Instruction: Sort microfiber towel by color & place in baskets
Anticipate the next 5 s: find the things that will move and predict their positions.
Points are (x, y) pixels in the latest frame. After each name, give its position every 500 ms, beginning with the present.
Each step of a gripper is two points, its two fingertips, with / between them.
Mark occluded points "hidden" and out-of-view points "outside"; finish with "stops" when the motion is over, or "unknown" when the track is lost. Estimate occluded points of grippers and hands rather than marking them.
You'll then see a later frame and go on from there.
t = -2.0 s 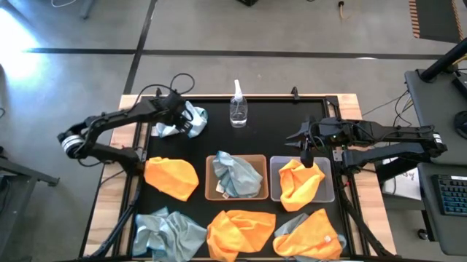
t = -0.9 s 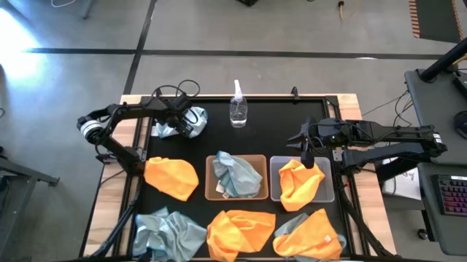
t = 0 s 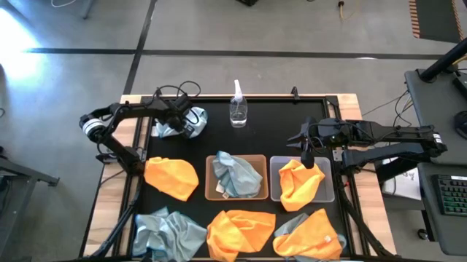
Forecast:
light blue microfiber towel: (182, 122) (185, 130) (195, 132) (205, 135) (217, 147) (226, 164) (235, 180) (238, 185) stops
left gripper: (184, 126)/(187, 122) (185, 129)/(188, 125) (193, 126)/(195, 122) (202, 124)/(203, 120) (211, 131)/(213, 125) (218, 146)/(221, 136) (225, 160)/(230, 146) (214, 168)/(222, 152) (189, 179)/(202, 163) (178, 184)/(192, 169) (173, 185)/(187, 171)

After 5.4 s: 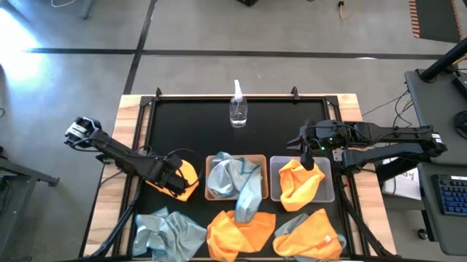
orange microfiber towel: (172, 177) (173, 177) (178, 178) (184, 176) (186, 178) (197, 174) (213, 164) (216, 156) (218, 156) stops
left gripper: (169, 186)/(182, 172) (170, 185)/(181, 174) (175, 181)/(179, 177) (179, 180)/(182, 177) (182, 180)/(185, 178) (194, 175)/(196, 172) (204, 160)/(204, 156) (206, 154)/(206, 150) stops
right gripper: (286, 148)/(287, 143) (286, 148)/(287, 143) (286, 148)/(287, 143) (286, 148)/(287, 143) (286, 148)/(287, 143) (284, 147)/(286, 142) (275, 141)/(277, 135) (259, 141)/(260, 135) (247, 141)/(248, 135) (234, 142)/(235, 134) (232, 144)/(232, 136)

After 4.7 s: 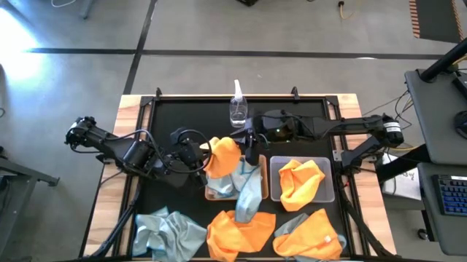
right gripper: (229, 142)/(230, 134) (233, 145)/(234, 138) (237, 148)/(238, 141) (240, 151)/(241, 145) (238, 155)/(239, 148) (236, 159)/(237, 152) (232, 161)/(233, 155) (225, 164)/(226, 156) (220, 165)/(221, 157) (220, 164)/(222, 159) (222, 164)/(223, 161)

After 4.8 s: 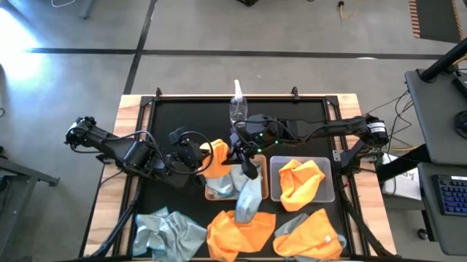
orange microfiber towel: (216, 159) (218, 165) (223, 172) (230, 165) (243, 156) (250, 160) (261, 161) (283, 158) (294, 161) (293, 169) (299, 167)
left gripper: (209, 154)/(209, 150) (208, 158)/(205, 147) (204, 162)/(197, 143) (199, 161)/(191, 142) (196, 160)/(188, 140) stops
right gripper: (221, 164)/(223, 161) (222, 164)/(223, 162) (225, 160)/(227, 157) (241, 147)/(243, 145) (269, 132)/(270, 129) (282, 141)/(283, 139) (292, 145)/(292, 142) (303, 139)/(303, 136) (310, 141)/(311, 138) (314, 150)/(315, 147) (323, 147)/(324, 144)

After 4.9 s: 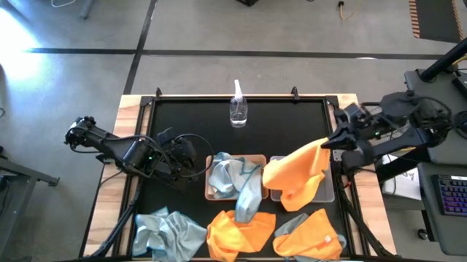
orange microfiber towel: (297, 167) (309, 167) (305, 168) (298, 170) (295, 172) stops
right gripper: (320, 147)/(320, 144) (339, 145)/(339, 142) (333, 147)/(334, 144) (318, 158)/(319, 155) (306, 166)/(307, 163) (296, 172)/(297, 168) (292, 175)/(293, 164) (292, 176)/(293, 163) (295, 178)/(294, 164) (297, 181)/(295, 165) (303, 196)/(297, 182)

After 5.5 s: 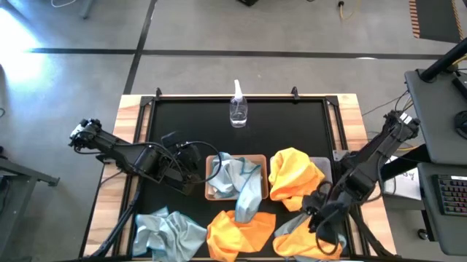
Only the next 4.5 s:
orange microfiber towel with tag: (310, 238) (310, 238) (310, 238) (310, 238) (310, 239) (309, 240) (309, 241) (304, 244) (287, 240) (279, 214)
right gripper: (312, 219)/(300, 208) (315, 231)/(299, 221) (316, 236)/(299, 227) (316, 238)/(300, 230) (315, 240)/(300, 233) (311, 240)/(302, 236) (307, 240)/(303, 238) (304, 240)/(300, 238) (295, 233)/(293, 230) (294, 218)/(293, 215)

